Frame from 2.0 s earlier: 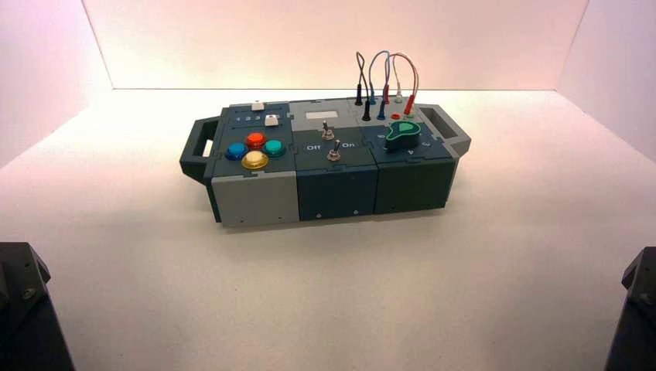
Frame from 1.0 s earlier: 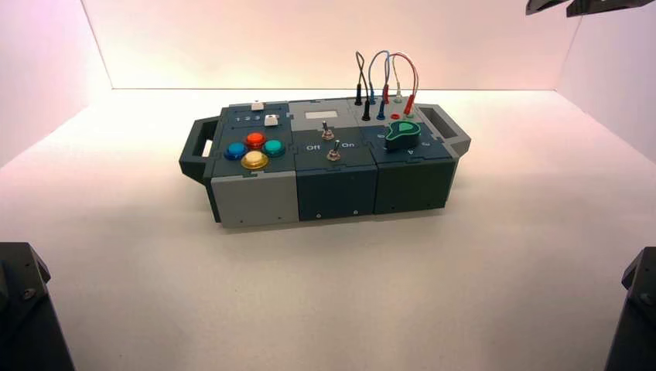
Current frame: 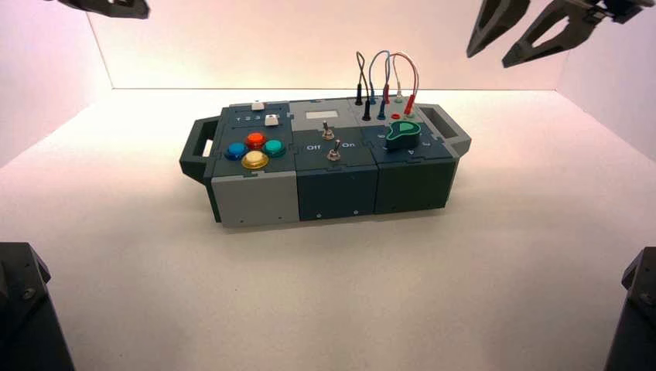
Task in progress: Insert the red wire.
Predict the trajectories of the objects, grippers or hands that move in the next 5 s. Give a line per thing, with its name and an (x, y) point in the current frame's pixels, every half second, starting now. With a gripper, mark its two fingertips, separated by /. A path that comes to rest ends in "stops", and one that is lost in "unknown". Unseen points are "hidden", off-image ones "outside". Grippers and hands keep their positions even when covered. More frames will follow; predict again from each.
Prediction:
robot's left gripper: (131, 7)/(132, 7) (165, 36)/(166, 36) (188, 25)/(188, 25) (192, 13)/(193, 13) (200, 2)/(200, 2) (201, 5)/(201, 5) (202, 6)/(202, 6) (205, 14)/(205, 14) stops
robot's right gripper: (466, 33)/(536, 57) (436, 53)/(502, 71) (402, 64)/(460, 78) (395, 74)/(452, 87) (393, 77)/(445, 89) (392, 88)/(441, 99) (392, 94)/(434, 103) (395, 94)/(425, 101) (398, 98)/(419, 103) (399, 98)/(419, 103) (399, 92)/(417, 96)

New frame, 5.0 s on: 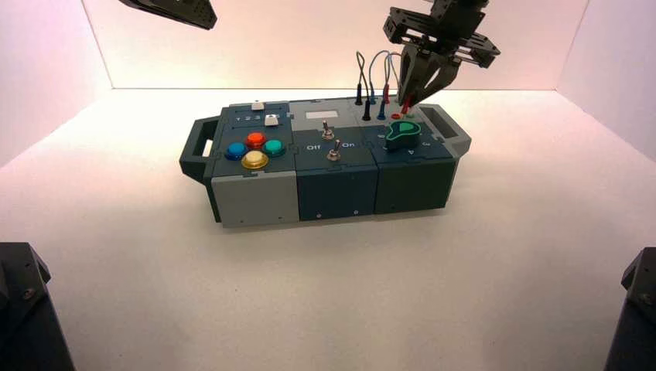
robot's right gripper: (399, 92)/(417, 96) (410, 94)/(410, 94) (413, 80)/(413, 80) (405, 71)/(405, 71) (403, 74)/(403, 74) (403, 76)/(403, 76) (403, 81)/(403, 81) (402, 86)/(402, 86) (400, 82)/(400, 82) (398, 90)/(399, 90) (398, 99)/(398, 99)

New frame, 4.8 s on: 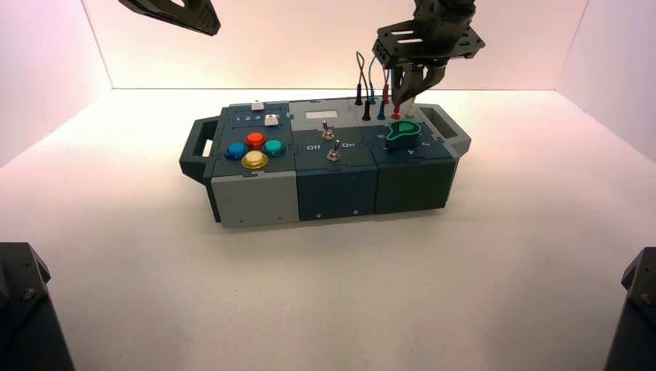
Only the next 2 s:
robot's left gripper: (210, 22)/(210, 22) (211, 24)/(211, 24) (212, 20)/(212, 20) (199, 8)/(199, 8) (190, 27)/(190, 27)
robot's right gripper: (398, 93)/(398, 93) (398, 100)/(399, 99) (393, 116)/(422, 110) (402, 93)/(432, 88) (413, 81)/(444, 76)

